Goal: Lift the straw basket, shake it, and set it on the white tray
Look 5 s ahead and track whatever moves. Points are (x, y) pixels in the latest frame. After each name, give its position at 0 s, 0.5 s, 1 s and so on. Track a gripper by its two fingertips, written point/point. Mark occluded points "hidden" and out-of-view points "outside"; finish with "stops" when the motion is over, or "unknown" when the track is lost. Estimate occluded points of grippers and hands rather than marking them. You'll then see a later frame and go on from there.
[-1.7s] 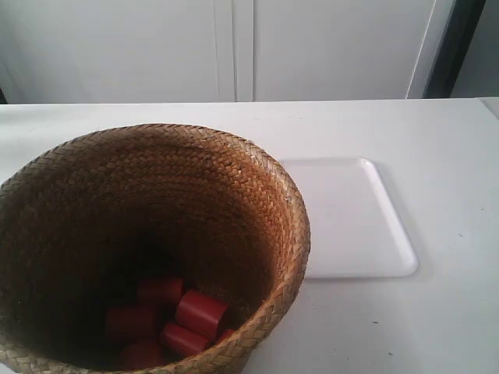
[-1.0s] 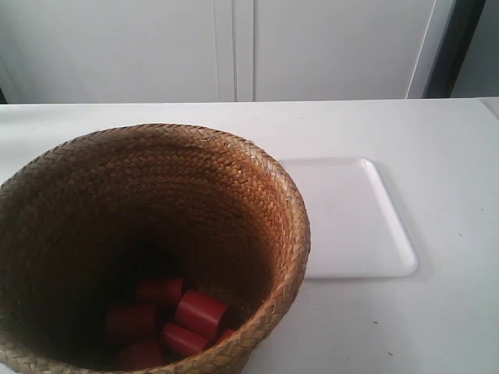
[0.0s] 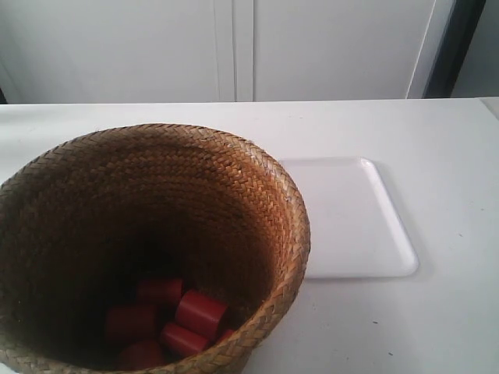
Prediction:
left gripper: outside outside outside outside (30, 217)/(5, 254) (50, 206)/(27, 223) (41, 201)/(27, 213) stops
right gripper: outside outside outside outside outside outside outside (438, 134)/(438, 152) (392, 125)/(394, 146) (335, 124)/(345, 150) (304, 168)/(333, 196)

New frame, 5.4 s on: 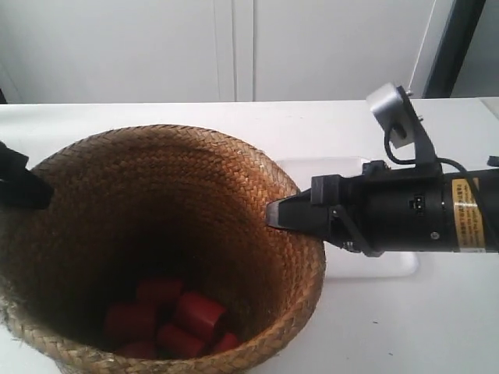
straw basket: (160, 252) (183, 160) (187, 149) (191, 139) (195, 129) (193, 176) (193, 203) (202, 144) (209, 170) (269, 107) (339, 62)
pile of red cylinders: (167, 326) (184, 156) (184, 148) (184, 139) (184, 131) (190, 156) (190, 168) (168, 128) (199, 221) (261, 148) (316, 93)
left gripper: (51, 199)/(37, 211) (36, 84)/(25, 103) outside outside outside outside (51, 166)/(37, 183) outside (55, 101)/(41, 119) (112, 37)/(100, 55) (187, 19)/(181, 35)
right gripper: (268, 214)/(288, 224) (317, 100)/(331, 119) (332, 73)/(346, 94) (346, 46)/(361, 69) (360, 19)/(376, 44) (347, 102)/(361, 122) (342, 144)/(356, 162) (374, 20)/(391, 43) (357, 82)/(373, 101) (415, 10)/(430, 29) (479, 8)/(494, 23)

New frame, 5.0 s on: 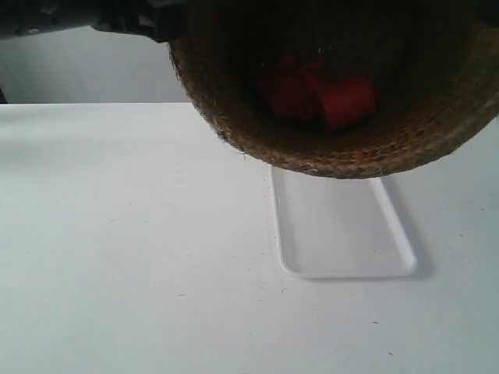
straw basket: (339, 62) (352, 97) (335, 165) (356, 159) (368, 153) (373, 148) stops
pile of red cylinders: (316, 93) (327, 181) hidden hidden hidden hidden hidden hidden hidden hidden hidden
left gripper: (187, 19)/(181, 35) (232, 45)/(218, 64) (224, 110)/(212, 119) (252, 99)/(240, 108) (267, 90)/(257, 98) (274, 83)/(266, 90) (221, 60)/(204, 53) (167, 36)/(142, 15) (34, 108)/(37, 203) (47, 265)/(8, 339) (62, 305)/(16, 372)
right gripper: (479, 8)/(494, 23) (432, 27)/(446, 42) (402, 84)/(417, 95) (423, 75)/(438, 86) (432, 65)/(445, 80) (433, 55)/(442, 78) outside outside outside outside outside

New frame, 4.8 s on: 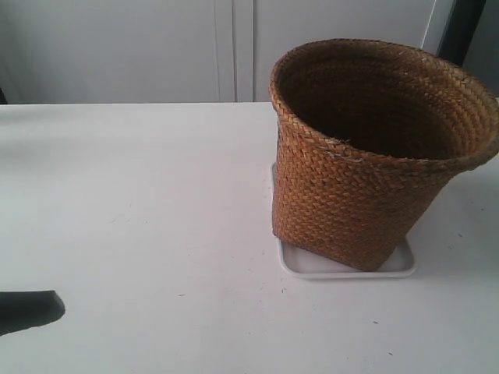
left gripper: (62, 305)/(16, 372) outside (41, 279)/(0, 366) outside outside outside outside outside outside outside outside

